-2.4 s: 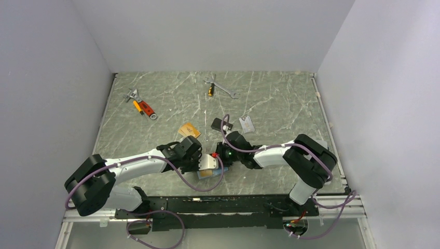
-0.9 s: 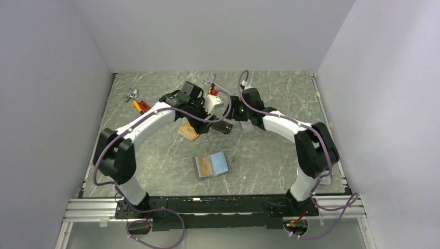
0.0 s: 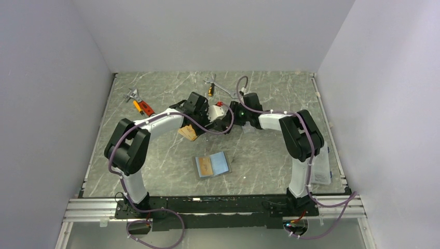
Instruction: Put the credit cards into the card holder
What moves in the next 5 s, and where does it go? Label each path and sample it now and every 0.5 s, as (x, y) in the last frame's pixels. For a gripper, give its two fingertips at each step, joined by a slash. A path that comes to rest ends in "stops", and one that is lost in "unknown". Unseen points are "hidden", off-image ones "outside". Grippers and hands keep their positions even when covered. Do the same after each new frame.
robot's left gripper: (201, 119)/(205, 131) (198, 117)/(203, 128) (201, 115)/(206, 126) (204, 117)/(209, 129) (208, 115)/(213, 126) (209, 114)/(214, 126) (209, 114)/(213, 126) (212, 114)/(216, 126) (214, 115)/(218, 127) (214, 117)/(218, 129) (211, 112)/(216, 124)
robot's right gripper: (222, 121)/(229, 123) (220, 130)/(227, 132) (222, 126)/(227, 128) (220, 129)/(224, 131) (223, 129)/(226, 131) stops

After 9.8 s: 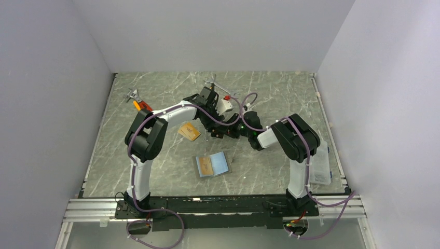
black credit card: (218, 129) (218, 129) (217, 129) (215, 129) (214, 129) (214, 129) (218, 129) (241, 152) stops
robot's left gripper: (208, 117)/(212, 126) (209, 123)/(213, 129) (208, 125)/(212, 130) (207, 124)/(211, 128) (207, 124)/(211, 128) (206, 123)/(211, 130) (195, 112)/(204, 123) (190, 126)/(199, 137) stops
robot's right gripper: (217, 128)/(219, 130) (217, 128)/(219, 130) (217, 127)/(219, 129) (214, 127)/(216, 129) (212, 127)/(214, 129) (213, 128)/(213, 128) (221, 130)/(221, 130) (243, 149)/(243, 149) (245, 153)/(246, 153) (245, 155)/(247, 155) (245, 151)/(245, 151)

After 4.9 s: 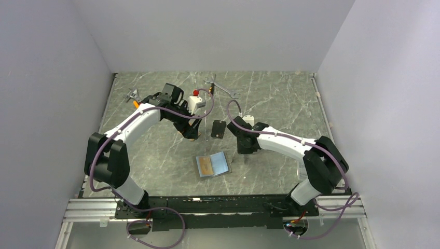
black credit card: (245, 154) (240, 144) (229, 150) (229, 161) (232, 167) (234, 168) (234, 168) (232, 166) (226, 164) (218, 163) (214, 163)
robot's left gripper: (189, 127)/(198, 138) (186, 139)/(195, 149) (188, 161)/(195, 166) (194, 160)/(196, 162) (198, 153)/(199, 154) (198, 154)/(199, 155) (199, 154)/(199, 154) (200, 154)/(200, 154) (198, 154)/(199, 155) (193, 141)/(195, 146) (197, 157)/(198, 163)
robot's right gripper: (245, 152)/(245, 152) (242, 144)/(242, 144) (226, 153)/(226, 153) (230, 162)/(230, 162) (234, 165)/(234, 165) (235, 167)/(235, 167) (236, 167)/(236, 167) (233, 166)/(233, 166) (226, 163)/(226, 163) (218, 161)/(218, 161) (213, 161)/(213, 161)

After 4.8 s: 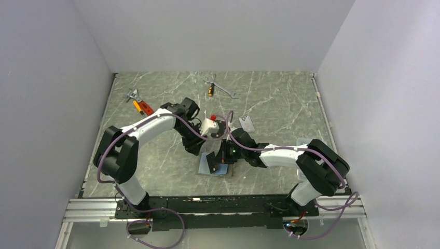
robot's left gripper: (197, 149)/(199, 155) (200, 156)/(200, 162) (207, 154)/(207, 160) (202, 160)/(201, 166) (202, 159)/(201, 166) (202, 161)/(201, 168) stops

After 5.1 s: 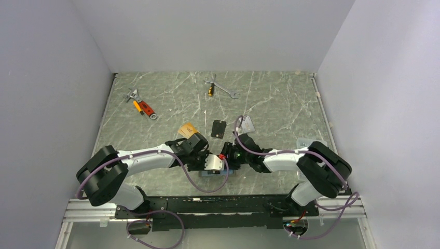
robot's left gripper: (202, 163)/(201, 168) (202, 163)/(201, 167) (201, 162)/(201, 167) (200, 161)/(200, 165) (200, 161)/(200, 165) (201, 161)/(200, 165) (201, 161)/(200, 165) (201, 161)/(201, 165) (200, 156)/(200, 162) (202, 115)/(206, 135) (223, 104)/(229, 121)
robot's right gripper: (214, 164)/(220, 166) (213, 165)/(219, 166) (209, 164)/(214, 165) (210, 165)/(214, 165) (214, 165)/(214, 165) (212, 167)/(214, 167) (215, 165)/(215, 165) (215, 167)/(215, 167) (216, 161)/(219, 162) (242, 112)/(253, 116) (255, 112)/(267, 121)

